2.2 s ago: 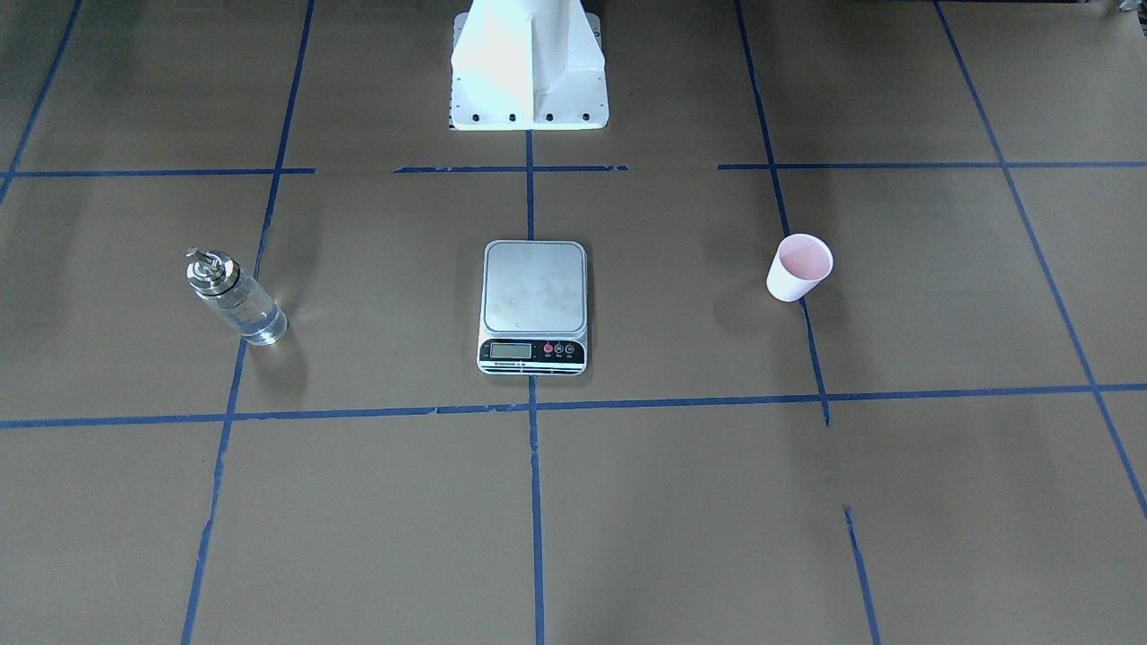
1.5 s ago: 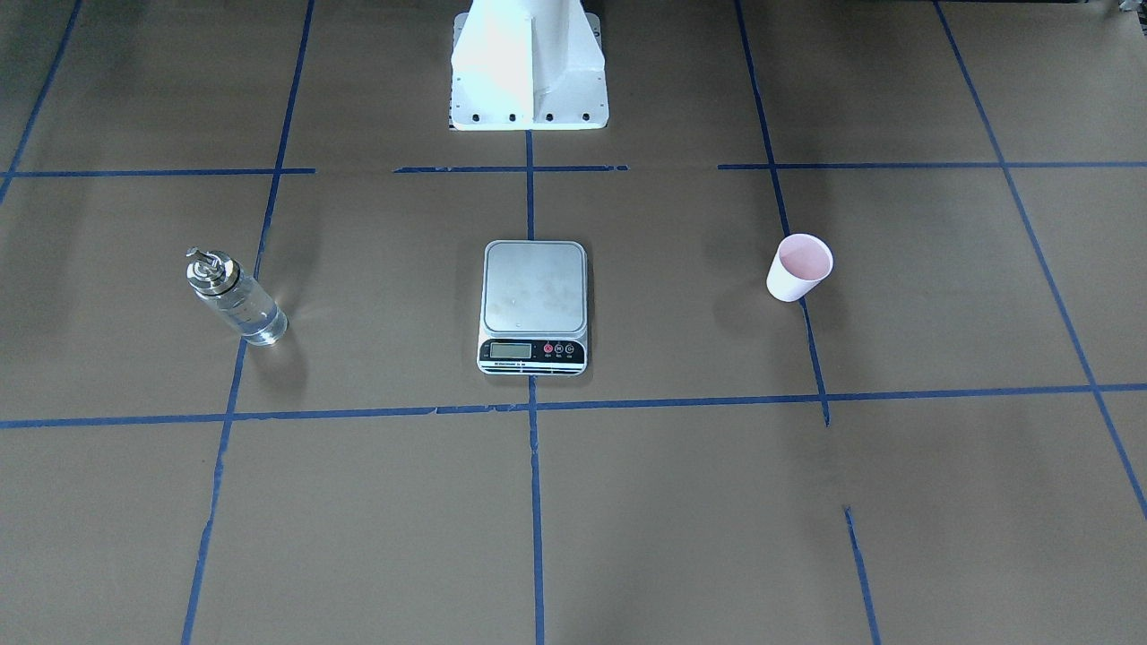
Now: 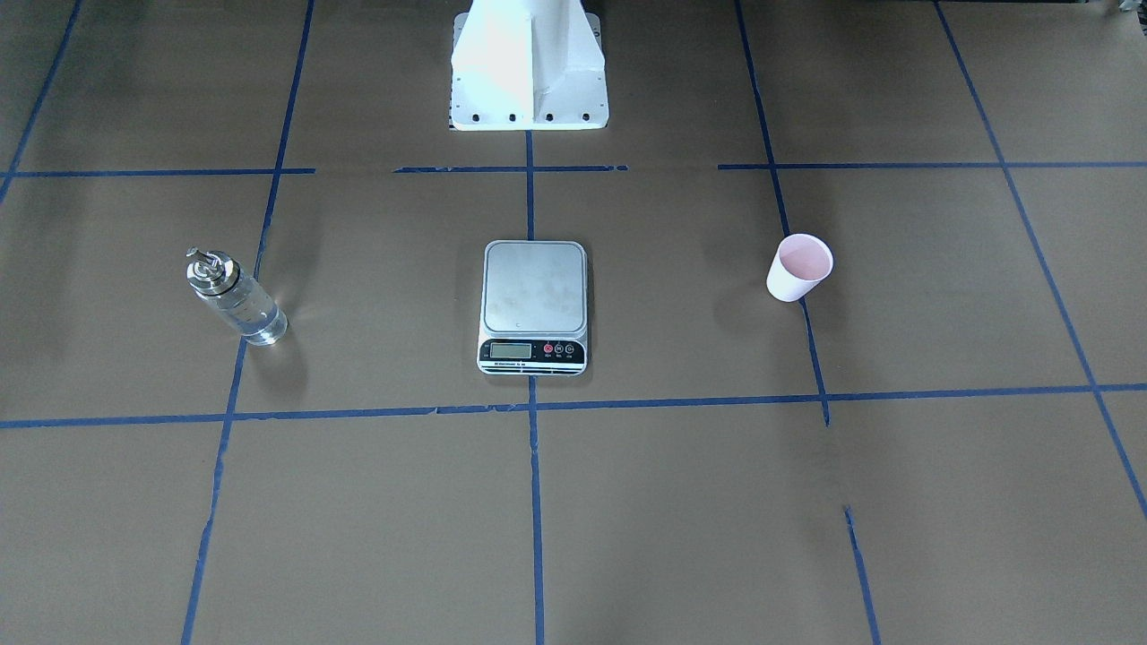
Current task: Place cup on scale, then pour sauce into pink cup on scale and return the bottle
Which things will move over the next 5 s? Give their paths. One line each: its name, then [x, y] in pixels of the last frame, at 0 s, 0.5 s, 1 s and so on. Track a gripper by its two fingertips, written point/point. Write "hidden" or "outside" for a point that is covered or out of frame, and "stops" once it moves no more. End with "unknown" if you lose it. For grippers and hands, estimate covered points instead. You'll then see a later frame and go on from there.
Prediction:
pink cup: [799, 267] [799, 267] [799, 267] [799, 267] [799, 267] [799, 267] [761, 265] [683, 262] [607, 258] [574, 270] [542, 281]
robot's left gripper: outside outside/[1111, 262] [1012, 300]/[949, 285] [902, 280]/[862, 273] [861, 268]/[823, 260] [836, 262]/[808, 256] [819, 260]/[818, 260] [779, 255]/[777, 255] [635, 254]/[633, 254] [555, 281]/[554, 281] [554, 279]/[546, 279]

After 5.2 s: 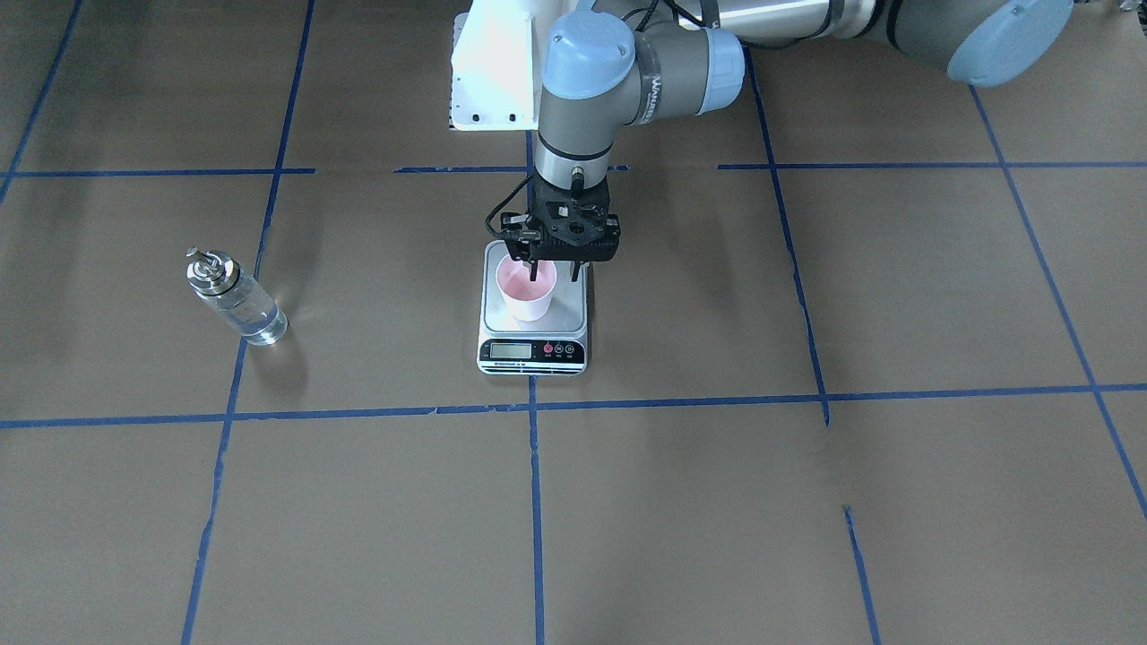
robot's left gripper: [565, 278]/[537, 277] [643, 264]/[575, 253] [890, 283]/[810, 259] outside/[1116, 262] outside outside outside outside stops
robot's right gripper: outside outside outside [24, 155]/outside [178, 163]/[103, 174] [268, 180]/[198, 186] [299, 223]/[234, 228] [300, 258]/[236, 262] [299, 279]/[234, 282] [283, 291]/[215, 292] [278, 299]/[209, 299]

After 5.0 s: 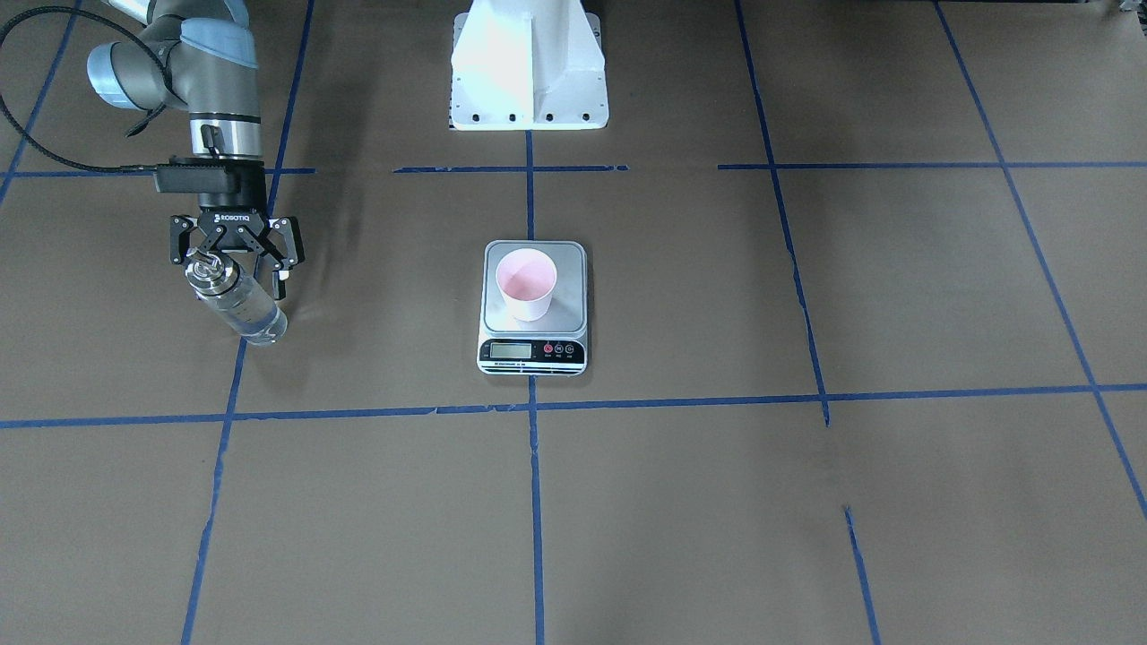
clear glass bottle with metal spout: [238, 299] [240, 298] [241, 298] [245, 295] [250, 290] [264, 290] [289, 291] [318, 290] [347, 289] [364, 290] [377, 292]
robot's right gripper: [278, 298]/[210, 298] [277, 307]/[209, 305] [276, 312]/[209, 309] [271, 318]/[223, 317] [272, 313]/[222, 312] [298, 308]/[244, 311] [309, 313]/[251, 317] [308, 317]/[251, 320] [356, 315]/[310, 309] [390, 312]/[359, 301] [391, 318]/[372, 306]

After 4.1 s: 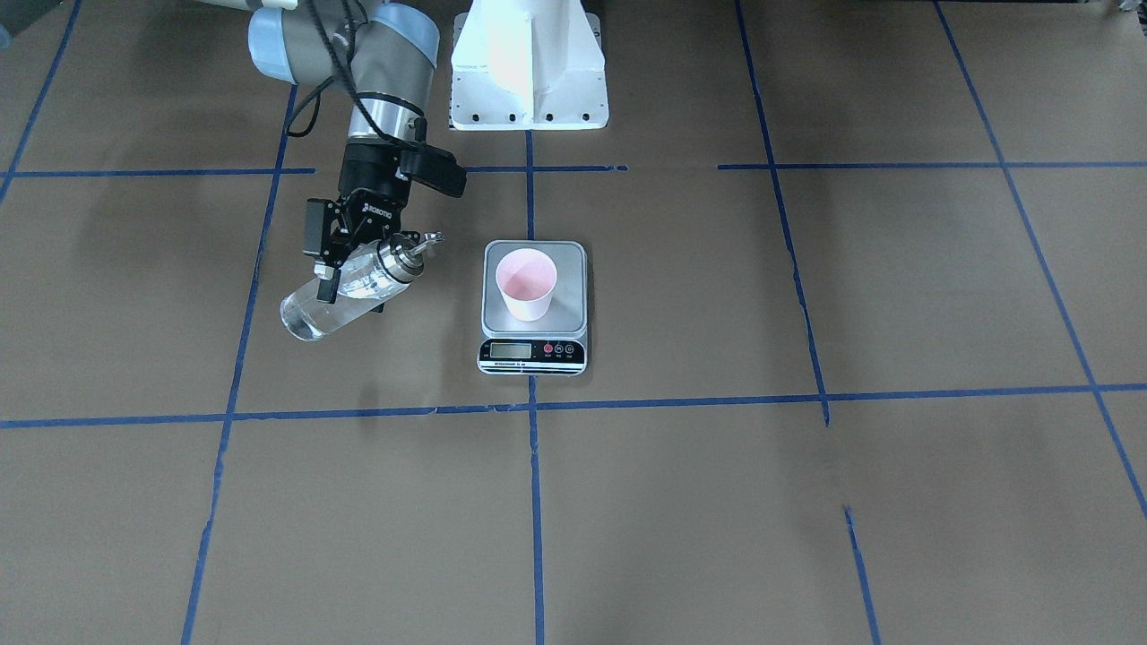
clear glass bottle with metal spout: [355, 288] [367, 290] [380, 292] [389, 293] [389, 292] [389, 291] [389, 290] [390, 290] [395, 289] [409, 283] [423, 278]
robot's right gripper: [370, 311]/[328, 304] [392, 314]/[364, 303] [391, 319]/[375, 305] [390, 318]/[383, 302] [390, 317]/[385, 301] [390, 317]/[384, 301] [390, 316]/[385, 300] [391, 315]/[385, 299] [391, 315]/[386, 298] [395, 314]/[387, 297] [433, 309]/[399, 298]

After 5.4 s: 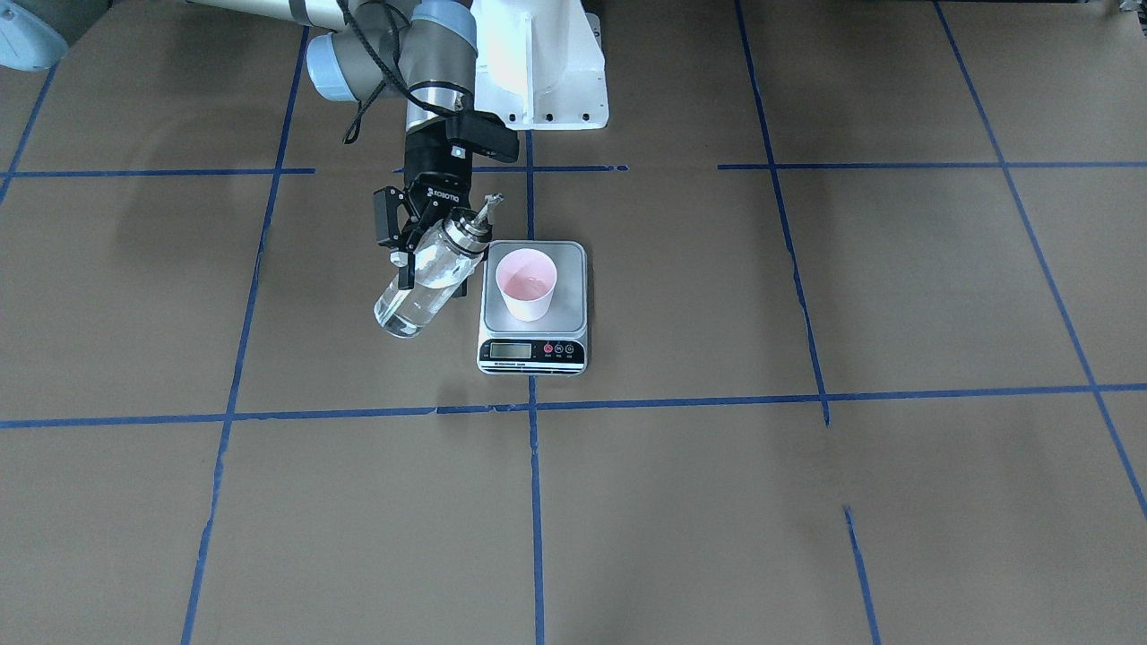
clear glass bottle with metal spout: [434, 274] [383, 271] [332, 268] [289, 270] [252, 277] stops
robot's right gripper: [453, 297]/[407, 291] [467, 288]/[413, 294] [387, 282]/[336, 286] [315, 294]/[264, 294] [279, 298]/[231, 297] [282, 296]/[234, 295] [284, 294]/[237, 293] [282, 294]/[234, 293] [281, 295]/[234, 293] [291, 289]/[224, 287] [293, 287]/[226, 286]

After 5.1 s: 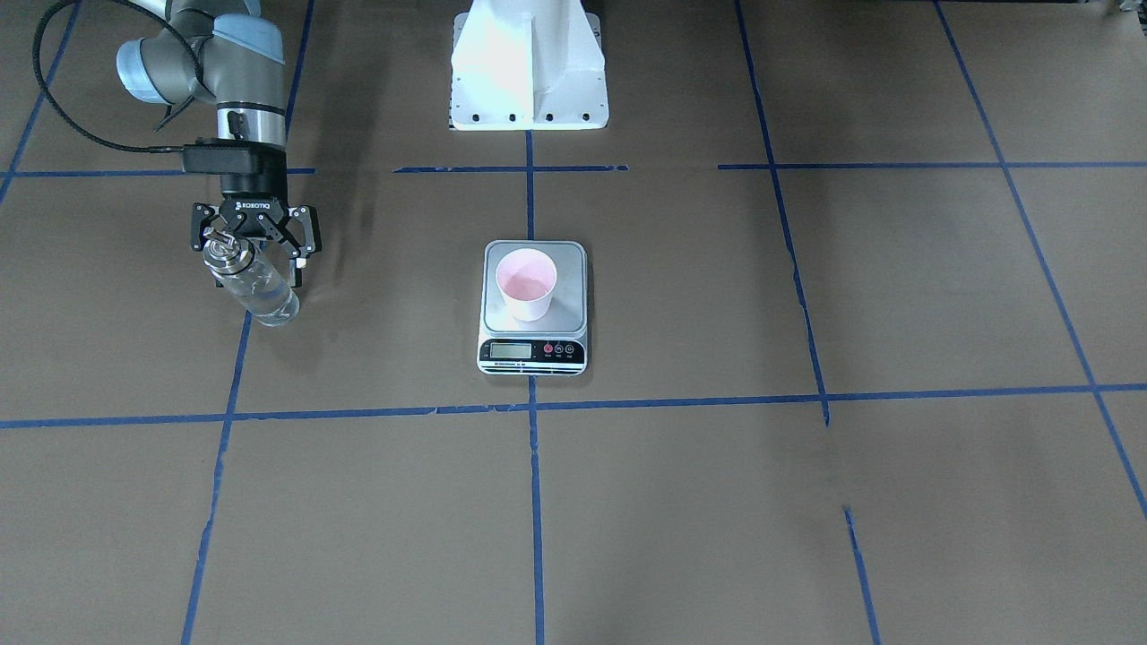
robot's right gripper: [294, 286]/[227, 285] [308, 264]/[242, 266] [286, 240]/[220, 244] [253, 236]/[185, 243] [163, 275]/[84, 283] [44, 265]/outside outside outside outside outside outside

